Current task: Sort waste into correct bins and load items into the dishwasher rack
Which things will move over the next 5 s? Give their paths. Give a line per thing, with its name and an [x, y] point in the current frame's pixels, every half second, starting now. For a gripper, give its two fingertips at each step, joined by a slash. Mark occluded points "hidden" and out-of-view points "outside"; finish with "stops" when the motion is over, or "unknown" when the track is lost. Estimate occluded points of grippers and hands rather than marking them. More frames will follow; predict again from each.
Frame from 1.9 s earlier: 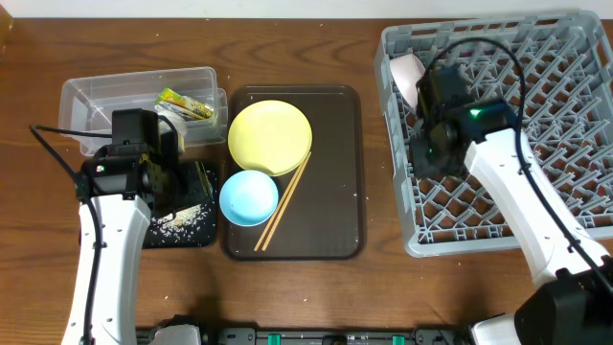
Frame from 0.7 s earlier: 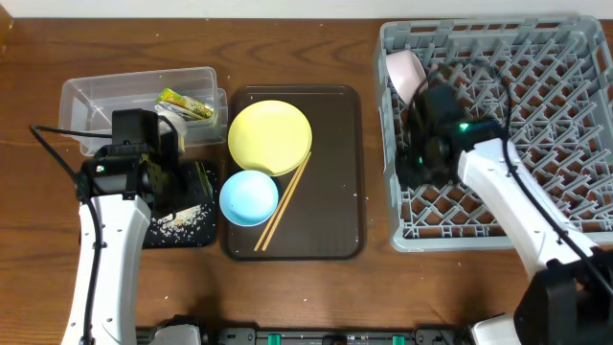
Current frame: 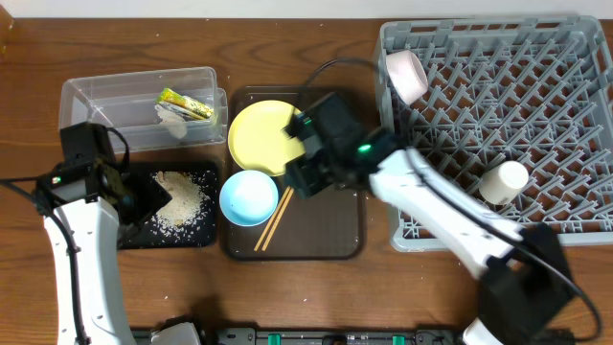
light blue bowl: [249, 198] [249, 198] [265, 181] [333, 107] [432, 39] [474, 45] [490, 49] [464, 50] hidden [453, 72] [453, 72]
robot's right gripper: [284, 181]/[306, 169] [273, 192]/[279, 189] [281, 187]/[281, 187] [376, 79]/[376, 79] [513, 0]/[513, 0] [519, 22]/[519, 22] [501, 43]/[501, 43] [473, 69]/[475, 68] [441, 86]/[462, 81] [314, 148]/[332, 142] [263, 217]/[270, 214]

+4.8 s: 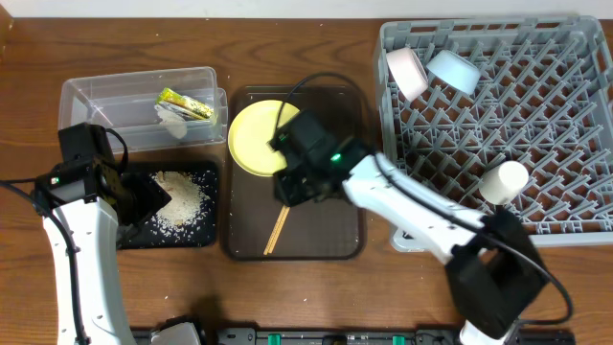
wooden chopstick: [290, 203] [297, 203] [307, 203] [317, 202] [317, 202] [317, 202] [320, 202] [325, 200] [329, 199] [345, 186] [382, 150]
wooden chopstick: [285, 205] [293, 204] [303, 203] [312, 202] stops
robot's right gripper: [274, 195]/[283, 192] [266, 227]/[273, 224] [286, 235]/[294, 233] [299, 212]/[310, 208] [320, 202]/[330, 199] [318, 211]/[327, 208] [317, 215]/[327, 213] [319, 217]/[328, 216] [332, 215]/[334, 215] [348, 205]/[348, 205] [392, 168]/[392, 168]

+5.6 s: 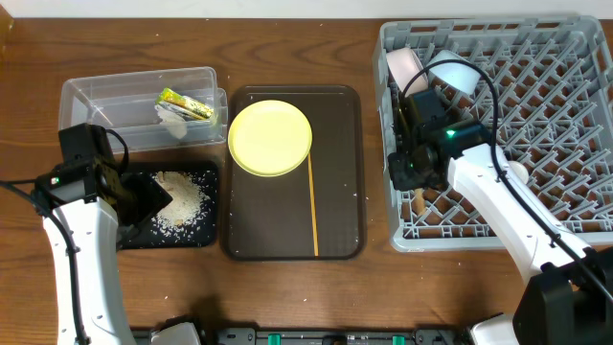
wooden chopstick: [312, 202] [312, 202] [312, 202] [316, 201] [342, 191] [391, 163] [405, 164] [410, 168] stops
yellow plate: [270, 138] [270, 138] [270, 138] [270, 138] [270, 138] [270, 138] [270, 138] [270, 138] [270, 138] [270, 138] [290, 134]
robot's right gripper: [401, 176]/[409, 175] [375, 150]/[386, 148] [309, 194]/[326, 188] [314, 212]/[322, 211] [339, 202]/[339, 202] [391, 153]/[391, 153] [404, 167]/[408, 167] [393, 146]/[410, 144] [319, 114]/[342, 106] [301, 131]/[317, 127] [313, 139]/[313, 139]

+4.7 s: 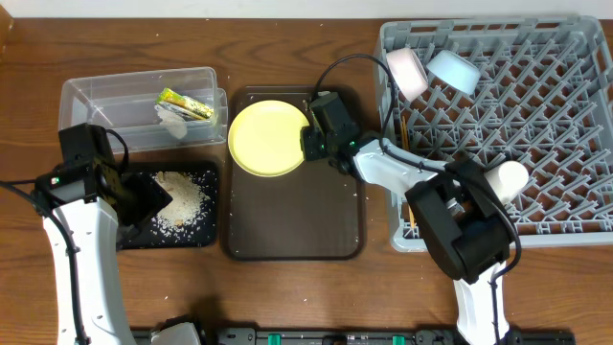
yellow plate: [270, 138] [304, 129] [355, 121] [412, 122] [448, 123] [444, 126] stops
robot's left gripper: [128, 233]/[159, 202] [128, 233]/[159, 203] [128, 233]/[159, 203] [128, 233]/[159, 203] [128, 233]/[159, 203] [128, 233]/[159, 202] [158, 203]/[199, 181] [189, 218]/[236, 210] [177, 224]/[228, 221] [175, 231]/[226, 230] [175, 231]/[226, 230]
robot's right gripper: [304, 137]/[314, 135] [330, 133]/[330, 133] [427, 90]/[427, 90] [512, 84]/[512, 84] [497, 96]/[497, 96] [446, 101]/[466, 99] [461, 114]/[514, 120] [453, 156]/[504, 162] [454, 190]/[507, 192] [451, 220]/[503, 222] [451, 229]/[502, 232]

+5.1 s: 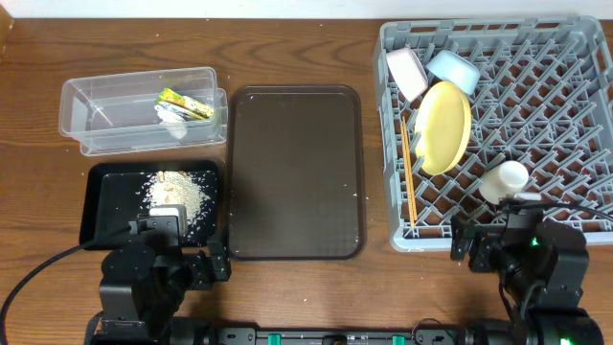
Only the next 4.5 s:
robot's left gripper: [175, 231]/[226, 230] [175, 231]/[226, 230] [175, 231]/[226, 230] [175, 231]/[226, 230] [175, 231]/[226, 230] [174, 233]/[225, 232] [181, 203]/[229, 204] [175, 197]/[224, 196] stops
robot's right gripper: [454, 218]/[506, 220] [445, 198]/[500, 189] [434, 201]/[487, 190] stops

